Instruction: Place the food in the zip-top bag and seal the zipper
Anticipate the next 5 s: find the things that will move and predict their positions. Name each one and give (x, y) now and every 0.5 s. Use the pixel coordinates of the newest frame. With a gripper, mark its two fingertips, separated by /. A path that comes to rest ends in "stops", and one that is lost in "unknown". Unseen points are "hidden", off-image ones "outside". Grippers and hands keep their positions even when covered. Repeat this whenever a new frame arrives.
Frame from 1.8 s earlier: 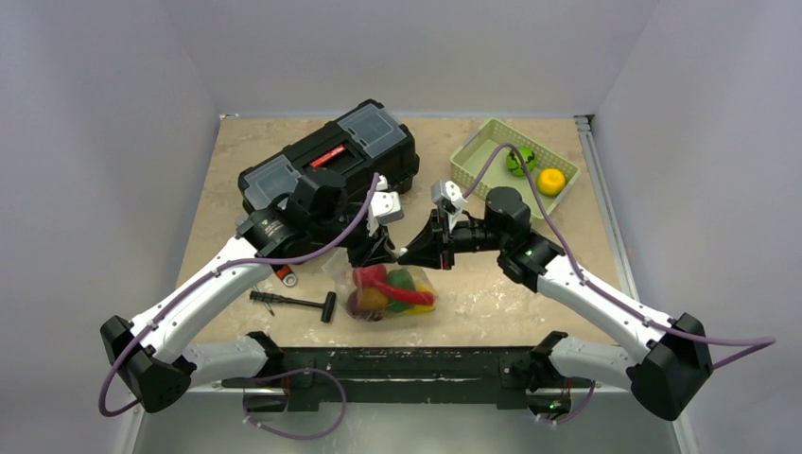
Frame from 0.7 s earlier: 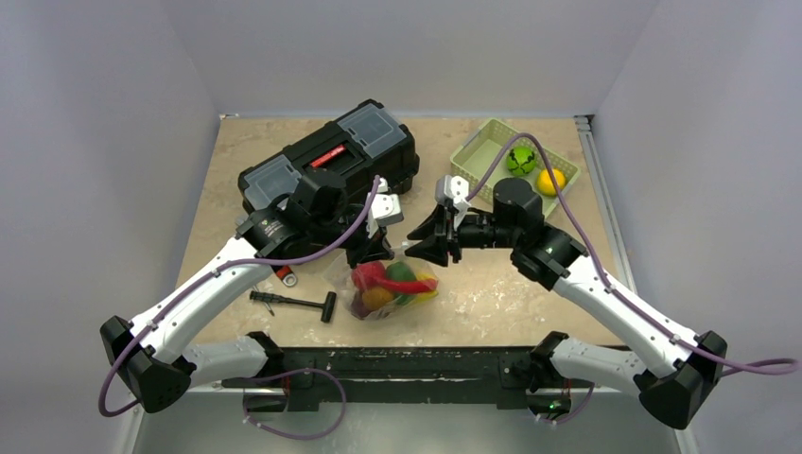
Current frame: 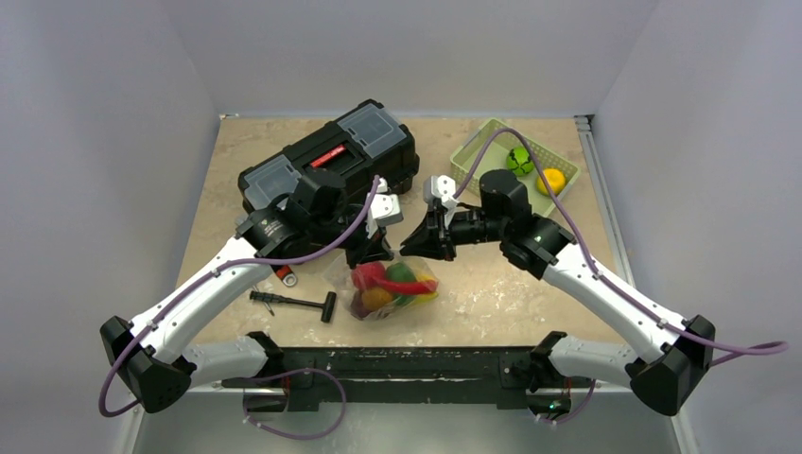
robot's right gripper: (401, 249)/(401, 249) (396, 254)/(396, 254) (384, 254)/(384, 254) (390, 242)/(391, 242) (392, 237)/(392, 236) (383, 252)/(383, 250) (390, 259)/(390, 256) (386, 256)/(386, 252) (402, 261)/(402, 249) (399, 252)/(399, 252) (403, 256)/(403, 256)

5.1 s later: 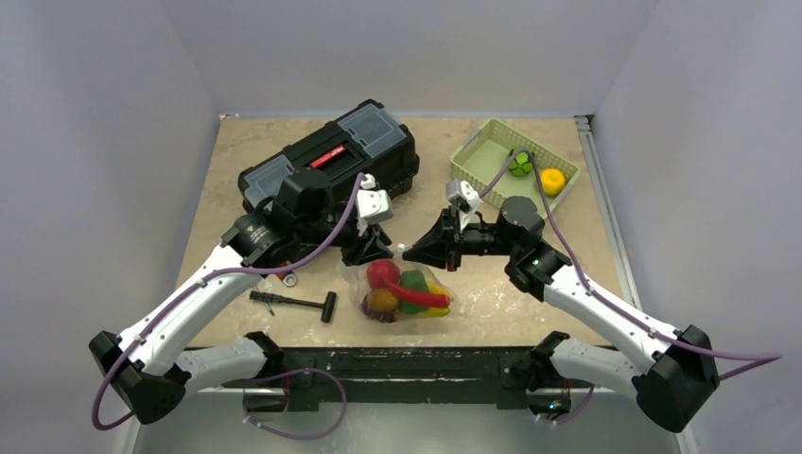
robot's right gripper: (403, 255)/(403, 255) (405, 255)/(406, 248) (404, 239)/(409, 227) (397, 251)/(399, 243) (399, 250)/(399, 247) (395, 252)/(395, 252) (389, 256)/(389, 255) (391, 263)/(393, 248) (397, 268)/(399, 256) (404, 252)/(404, 250) (404, 255)/(404, 254)

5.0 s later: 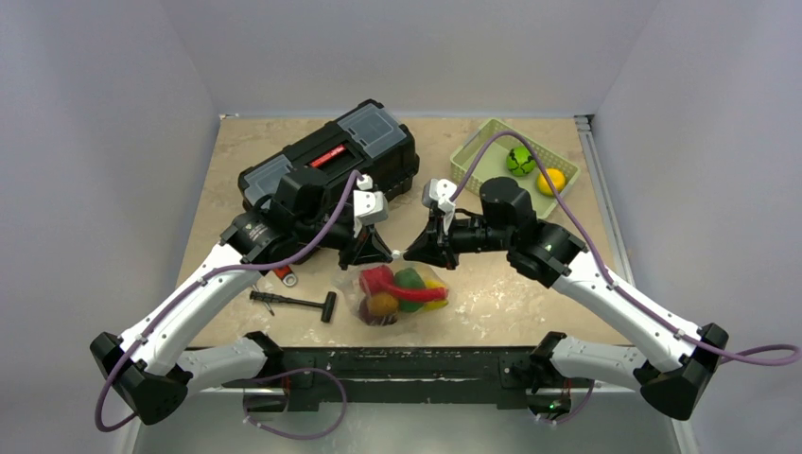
clear zip-top bag of toy food: (396, 293) (400, 289) (406, 284) (405, 285) (404, 286) (399, 285) (394, 281) (393, 284) (395, 285) (393, 287) (399, 271)
robot's left gripper: (393, 258)/(393, 258) (393, 244)/(395, 259) (399, 238)/(402, 251) (404, 242)/(404, 248) (405, 250)/(405, 252) (404, 242)/(405, 244) (400, 247)/(401, 248) (400, 248)/(400, 250) (399, 249)/(399, 250) (399, 250)/(399, 252) (400, 237)/(401, 239)
robot's right gripper: (404, 255)/(404, 255) (407, 249)/(407, 249) (406, 248)/(406, 248) (406, 249)/(406, 249) (407, 247)/(407, 247) (418, 233)/(418, 233) (430, 224)/(434, 220) (402, 265)/(405, 248) (400, 259)/(400, 256) (401, 251)/(401, 251) (409, 227)/(409, 227)

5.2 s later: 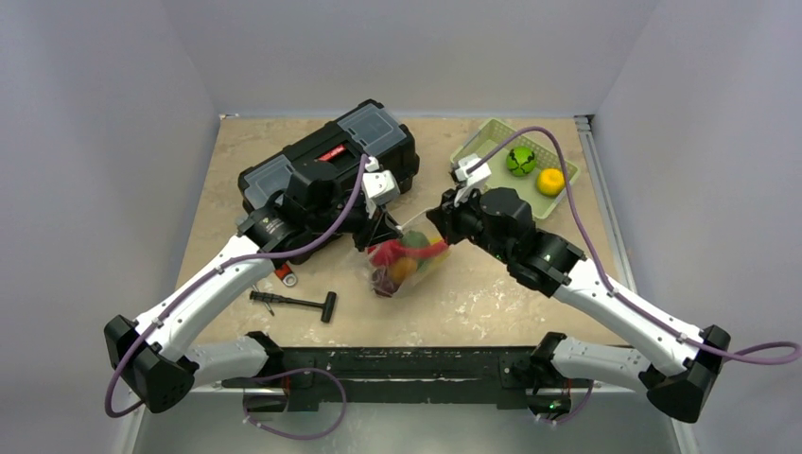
clear zip-top bag of toy food: (405, 257) (417, 248) (400, 264) (401, 264) (405, 265) (410, 267) (417, 266) (424, 265) (429, 265) stops
robot's left gripper: (401, 233)/(402, 234) (403, 229)/(403, 230) (398, 242)/(398, 243) (397, 238)/(398, 240) (399, 240)/(400, 242) (388, 219)/(402, 241) (407, 240)/(416, 257) (411, 255)/(414, 259) (415, 248)/(420, 258) (416, 251)/(422, 261) (420, 256)/(421, 259)
robot's right gripper: (431, 210)/(431, 210) (475, 194)/(475, 194) (461, 191)/(482, 188) (436, 199)/(464, 213) (440, 215)/(445, 218) (442, 218)/(442, 218) (444, 212)/(444, 212) (445, 213)/(445, 213) (455, 216)/(455, 216) stops

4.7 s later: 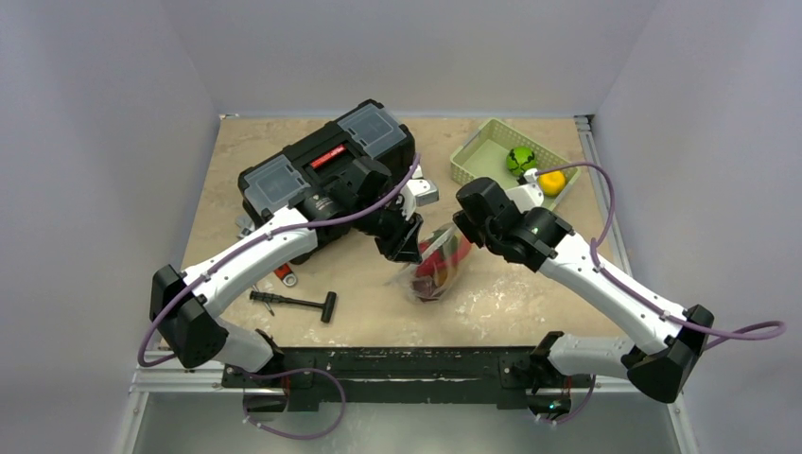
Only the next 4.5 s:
clear zip-top bag of toy food: (434, 263) (435, 263) (438, 260) (451, 251) (456, 249) (443, 247) (408, 244) (410, 249) (430, 258) (430, 258)
robot's left gripper: (419, 255)/(421, 260) (420, 257)/(422, 260) (421, 260)/(422, 261) (423, 257)/(424, 258) (418, 257)/(418, 258) (374, 215)/(393, 237) (281, 180)/(319, 188) (269, 174)/(308, 178) (275, 175)/(314, 179) (269, 176)/(309, 180)
robot's right gripper: (458, 215)/(458, 215) (457, 215)/(457, 215) (456, 216)/(456, 216) (480, 202)/(480, 202) (496, 204)/(496, 204) (469, 196)/(469, 196) (386, 184)/(386, 184) (437, 235)/(437, 235) (472, 240)/(500, 248) (478, 194)/(515, 198)

